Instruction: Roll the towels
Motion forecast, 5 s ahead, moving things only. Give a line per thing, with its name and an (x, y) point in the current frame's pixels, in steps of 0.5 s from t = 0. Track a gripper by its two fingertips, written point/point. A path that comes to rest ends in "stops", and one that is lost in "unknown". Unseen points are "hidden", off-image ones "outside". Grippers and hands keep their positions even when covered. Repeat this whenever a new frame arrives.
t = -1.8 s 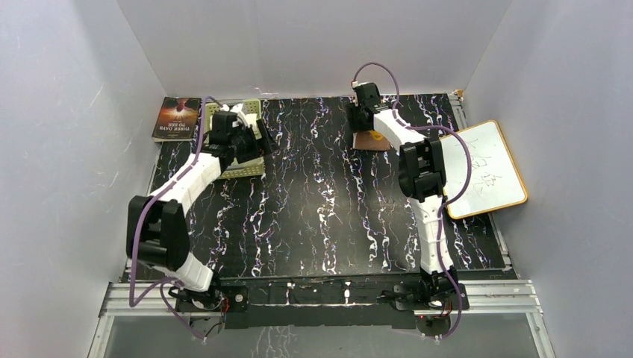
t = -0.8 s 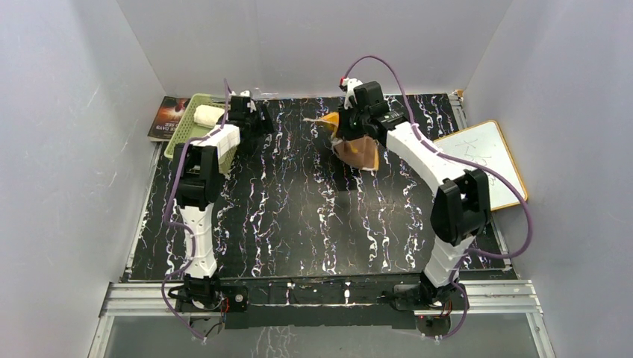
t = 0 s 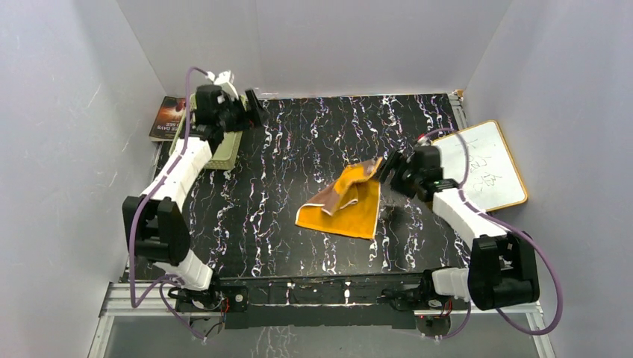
orange and brown bear towel: (347, 205) (347, 205) (347, 205) (347, 205) (347, 205) (346, 205) (339, 203) (316, 209) (310, 212) stops
robot's left gripper: (249, 121)/(270, 116) (298, 188)/(316, 194) (328, 216)/(338, 226) (325, 214)/(337, 225) (308, 197)/(325, 205) (327, 184)/(345, 193) (334, 193)/(335, 193) (244, 185)/(268, 177) (254, 181)/(276, 177) (283, 162)/(283, 162) (277, 169)/(278, 169)
robot's right gripper: (373, 174)/(391, 184) (373, 194)/(394, 199) (369, 222)/(389, 228) (367, 229)/(386, 231) (363, 225)/(371, 225) (368, 226)/(370, 226) (369, 223)/(371, 223) (381, 185)/(383, 185) (374, 194)/(376, 193) (377, 196)/(379, 196) (382, 196)/(384, 196)

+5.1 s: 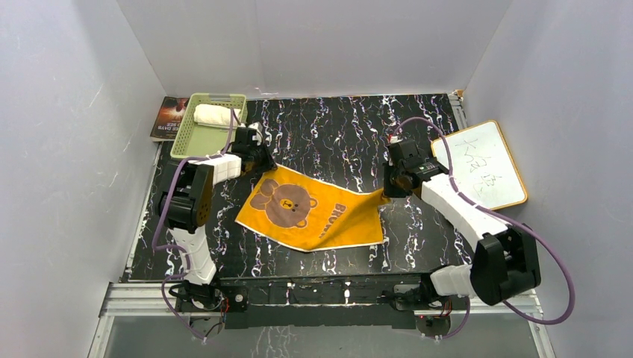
orange and brown bear towel: (310, 211) (319, 197) (321, 194) (321, 194) (321, 193) (320, 191) (316, 189) (317, 186) (320, 178) (325, 177) (324, 186)
robot's left gripper: (275, 167)/(275, 167) (251, 163)/(251, 162) (248, 146)/(256, 143) (250, 162)/(260, 160) (253, 162)/(254, 162) (249, 156)/(250, 156) (247, 153)/(248, 153) (246, 153)/(247, 153) (250, 140)/(251, 140) (251, 152)/(251, 152) (249, 163)/(251, 163)
robot's right gripper: (385, 195)/(387, 195) (385, 166)/(390, 166) (375, 147)/(396, 149) (379, 160)/(395, 162) (379, 156)/(396, 159) (383, 156)/(396, 158) (380, 160)/(393, 161) (386, 157)/(387, 157) (390, 152)/(391, 152) (400, 145)/(401, 146) (401, 182)/(403, 183)

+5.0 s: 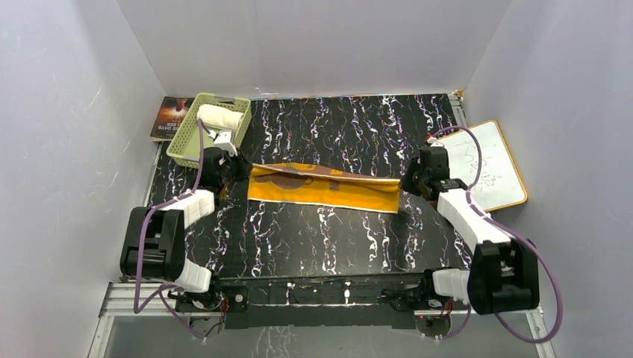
robot's left gripper: (248, 165)/(252, 164) (241, 146)/(254, 146) (248, 175)/(259, 172) (252, 179)/(261, 177) (259, 178)/(260, 177) (252, 171)/(253, 171) (251, 172)/(251, 172) (248, 172)/(248, 172) (246, 176)/(256, 172) (243, 186)/(253, 181) (245, 192)/(253, 188)
robot's right gripper: (401, 183)/(404, 184) (404, 168)/(412, 172) (383, 181)/(391, 183) (385, 188)/(393, 190) (386, 188)/(394, 189) (392, 191)/(400, 193) (392, 194)/(395, 194) (398, 190)/(399, 190) (391, 190)/(399, 193) (388, 193)/(396, 196) (388, 197)/(396, 200)

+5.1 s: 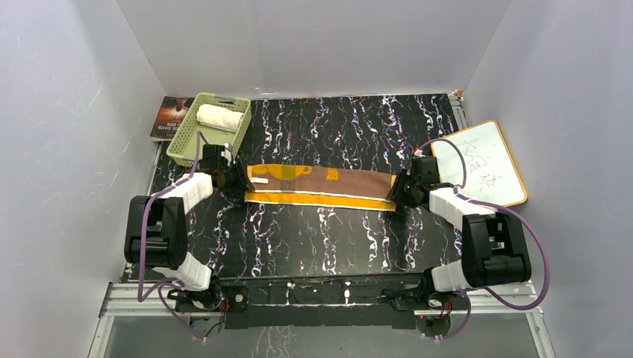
robot's left gripper: (245, 192)/(253, 189) (248, 190)/(252, 188) (248, 189)/(249, 189) (244, 189)/(245, 188) (244, 198)/(246, 197) (244, 179)/(248, 177) (257, 184)/(258, 184) (250, 192)/(256, 187) (230, 185)/(242, 175) (233, 189)/(242, 180) (244, 199)/(250, 191)
robot's right gripper: (388, 197)/(396, 200) (389, 198)/(394, 200) (391, 198)/(393, 198) (393, 199)/(395, 199) (392, 205)/(398, 207) (395, 188)/(397, 189) (379, 187)/(380, 187) (381, 172)/(382, 173) (368, 150)/(372, 151) (355, 168)/(359, 169) (354, 177)/(358, 177)

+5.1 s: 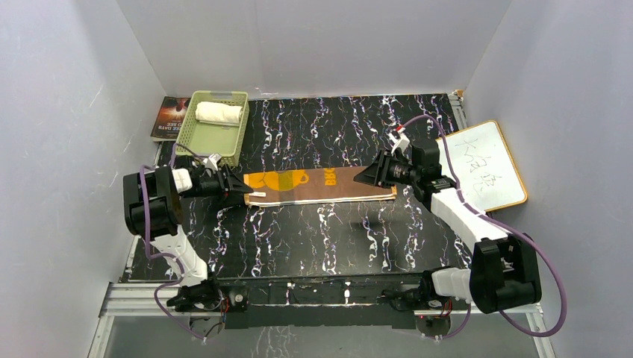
orange and brown bear towel: (319, 186) (312, 187) (287, 187) (280, 187) (294, 187) (299, 187) stops
robot's left gripper: (247, 200)/(253, 192) (249, 203)/(250, 202) (217, 191)/(218, 190) (232, 182)/(233, 182) (291, 170)/(292, 170) (302, 179)/(303, 180) (303, 176)/(304, 176) (310, 182)/(311, 182) (317, 179)/(318, 179) (314, 182)/(328, 183) (285, 169)/(286, 169)
robot's right gripper: (354, 177)/(358, 178) (354, 180)/(358, 181) (357, 183)/(361, 183) (358, 181)/(380, 187) (360, 180)/(383, 186) (361, 182)/(384, 188) (360, 183)/(383, 188) (360, 184)/(383, 190) (360, 184)/(383, 190) (359, 181)/(382, 186) (316, 177)/(317, 177)

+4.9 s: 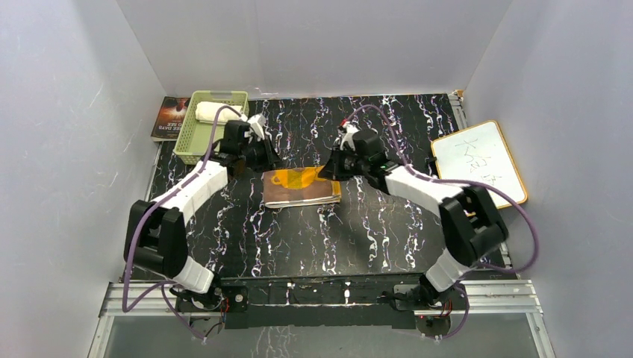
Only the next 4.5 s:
robot's left gripper: (284, 165)/(286, 165) (274, 187)/(275, 187) (278, 203)/(278, 203) (292, 210)/(292, 209) (285, 185)/(286, 185) (298, 192)/(298, 192) (292, 198)/(293, 198) (293, 198)/(293, 198) (291, 197)/(291, 197) (273, 163)/(278, 162)
robot's right gripper: (319, 174)/(320, 174) (322, 183)/(323, 183) (314, 169)/(315, 169) (317, 168)/(317, 167) (308, 152)/(308, 152) (294, 167)/(295, 167) (294, 170)/(295, 169) (308, 159)/(309, 159) (316, 145)/(325, 143) (289, 178)/(305, 160)

